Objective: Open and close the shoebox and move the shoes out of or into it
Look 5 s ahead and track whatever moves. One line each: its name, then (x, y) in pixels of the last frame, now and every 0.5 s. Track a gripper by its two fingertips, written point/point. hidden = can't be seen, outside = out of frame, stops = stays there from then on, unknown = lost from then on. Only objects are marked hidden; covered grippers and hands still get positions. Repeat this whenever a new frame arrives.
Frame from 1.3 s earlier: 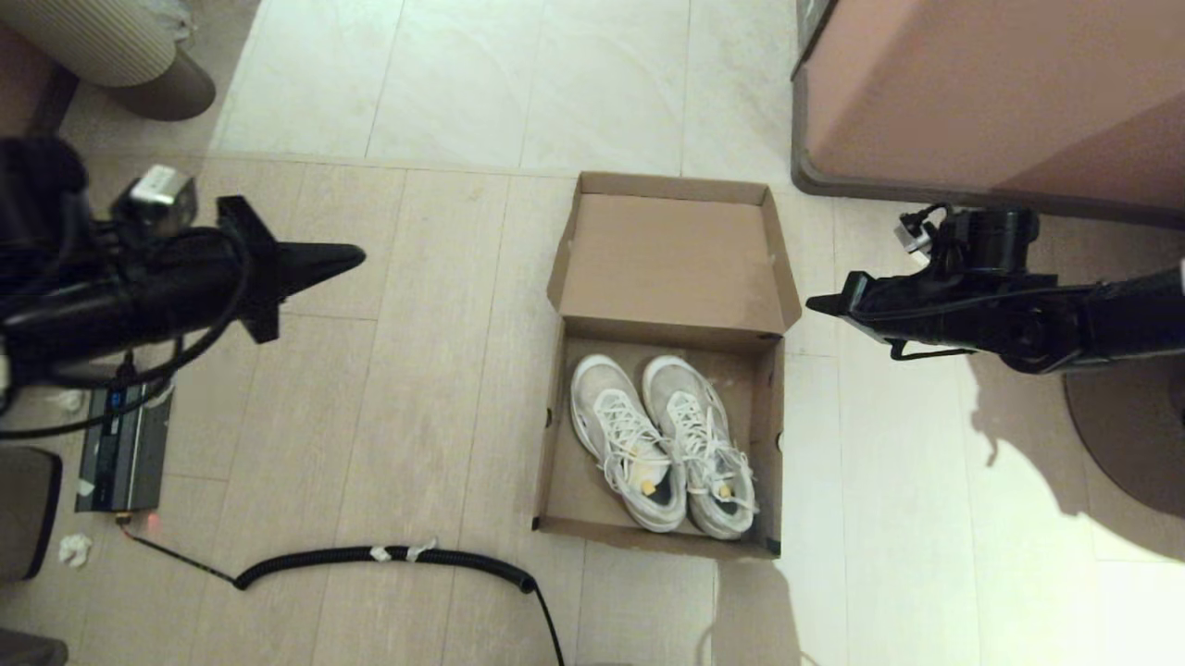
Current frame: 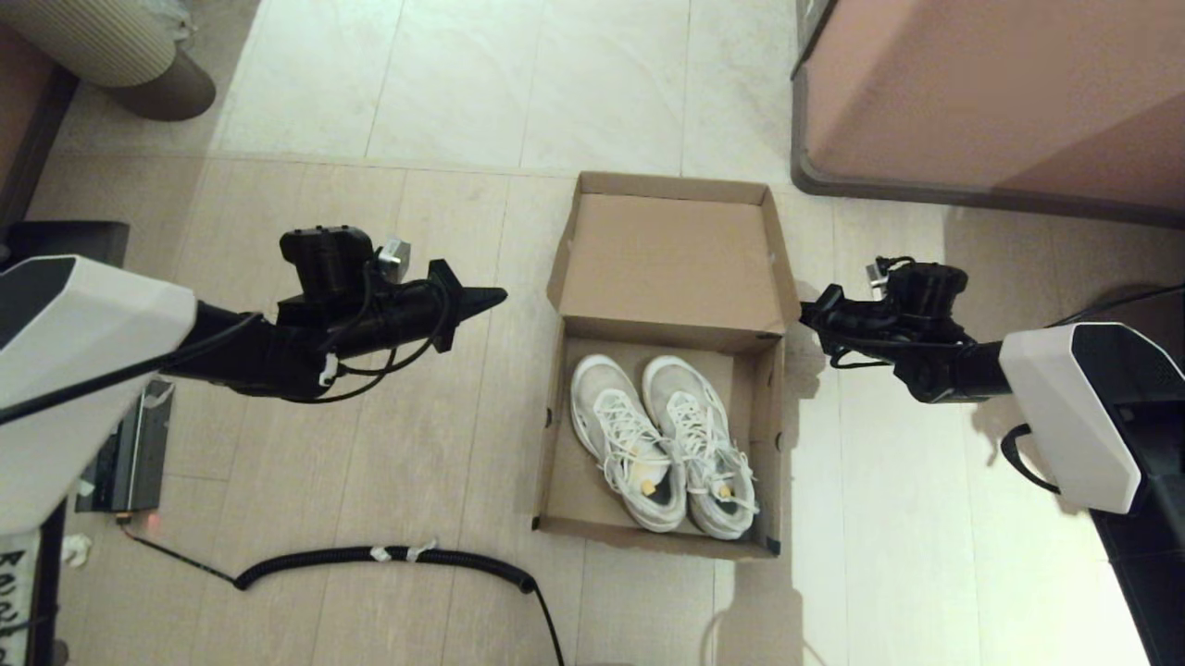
robot's left gripper: (502, 303)/(503, 302) (507, 305)/(508, 303) (509, 307)/(509, 306) (510, 316)/(510, 314) (505, 324)/(506, 324) (529, 363)/(531, 363) (560, 401)/(563, 401) (568, 402)/(570, 402) (566, 378)/(568, 378) stops
robot's right gripper: (780, 301)/(781, 303) (764, 309)/(765, 311) (770, 299)/(770, 301) (775, 315)/(775, 317) (797, 312)/(798, 313) (790, 359)/(792, 359) (775, 430)/(777, 430) (778, 490)/(780, 489) (766, 506)/(768, 505) (781, 552)/(783, 552) (791, 551)/(793, 551)

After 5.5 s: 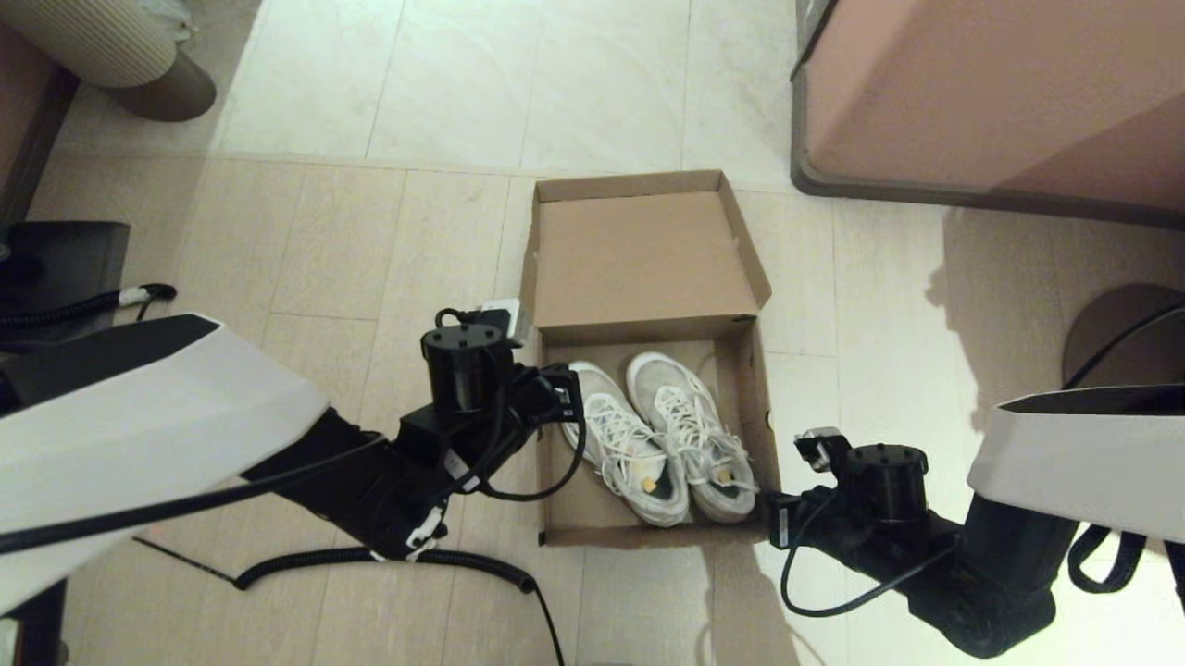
brown cardboard shoebox: (648, 359) (654, 369) (659, 379) (659, 379) (659, 379) (659, 379) (659, 379) (659, 379) (661, 381) (666, 389) (670, 396)
white sneaker: (620, 444) (619, 450) (618, 457) (618, 457) (618, 457) (618, 457) (618, 457) (618, 457) (621, 459) (630, 466) (636, 474)
white sneaker: (693, 437) (696, 449) (700, 461) (700, 461) (700, 461) (700, 461) (700, 461) (700, 461) (702, 462) (710, 465) (716, 471)
robot's left gripper: (562, 370)/(565, 370) (562, 363)/(564, 363) (556, 352)/(558, 352) (538, 342)/(540, 342) (475, 280)/(477, 280) (510, 284)/(511, 283) (545, 320)/(546, 319) (555, 322)/(556, 321) (563, 329)/(564, 328) (570, 338)/(571, 337) (568, 353)/(569, 352)
robot's right gripper: (763, 496)/(765, 496) (744, 508)/(746, 507) (748, 544)/(749, 543) (761, 555)/(763, 554) (801, 424)/(803, 424) (821, 347)/(823, 348) (793, 332)/(794, 333) (772, 331)/(773, 332) (760, 333)/(761, 334) (760, 333)/(760, 334) (765, 343)/(766, 344)

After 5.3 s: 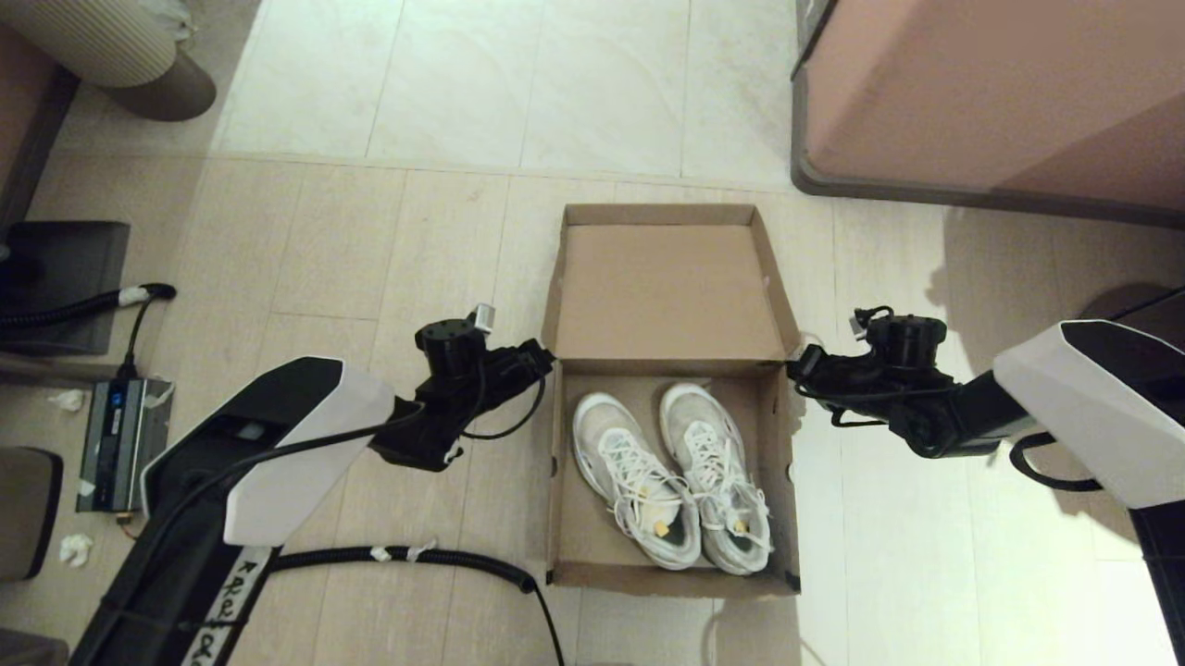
brown cardboard shoebox: (670, 401) (669, 407) (668, 407) (669, 407) (670, 401) (675, 370) (681, 353) (691, 348) (695, 355) (700, 362) (700, 400)
robot's left gripper: (566, 356)/(567, 355) (553, 351)/(554, 350) (553, 346)/(555, 346) (557, 347)/(558, 347) (564, 352)/(565, 351) (563, 353)/(564, 352) (562, 349)/(564, 349) (557, 338)/(558, 337) (547, 303)/(548, 302) (552, 270)/(553, 269) (547, 229)/(548, 228)
robot's right gripper: (772, 362)/(773, 363) (793, 354)/(794, 355) (788, 322)/(788, 323) (775, 328)/(775, 329) (767, 326)/(767, 328) (769, 311)/(768, 313) (774, 309)/(774, 310) (779, 299)/(778, 301) (797, 273)/(796, 275) (809, 275)/(808, 278) (818, 304)/(817, 306)

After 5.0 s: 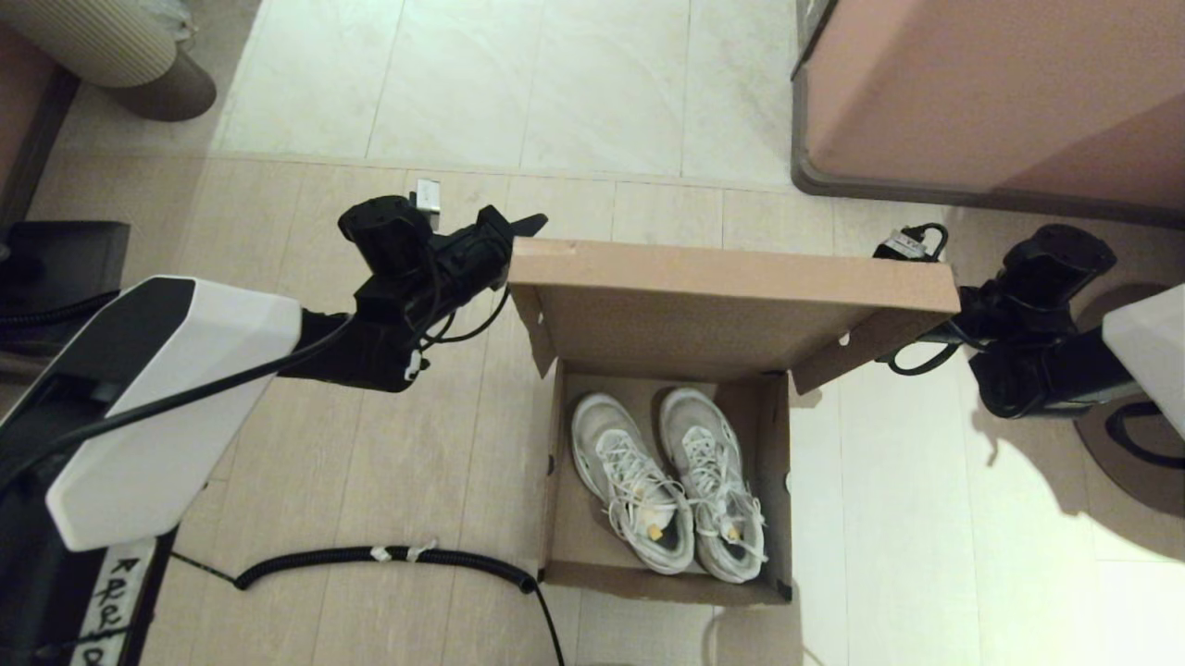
brown cardboard shoebox: (700, 400) (693, 471) (676, 485) stops
robot's left gripper: (547, 229)/(548, 228) (590, 241)/(591, 239) (620, 314)/(622, 313) (624, 349)/(626, 349) (530, 368)/(532, 369) (167, 473)/(171, 472) outside outside stops
robot's right gripper: (818, 304)/(817, 306) (828, 361)/(827, 364) (837, 342)/(835, 345) (824, 300)/(824, 301) (851, 317)/(853, 318) (1169, 405)/(1172, 405) outside outside outside outside outside

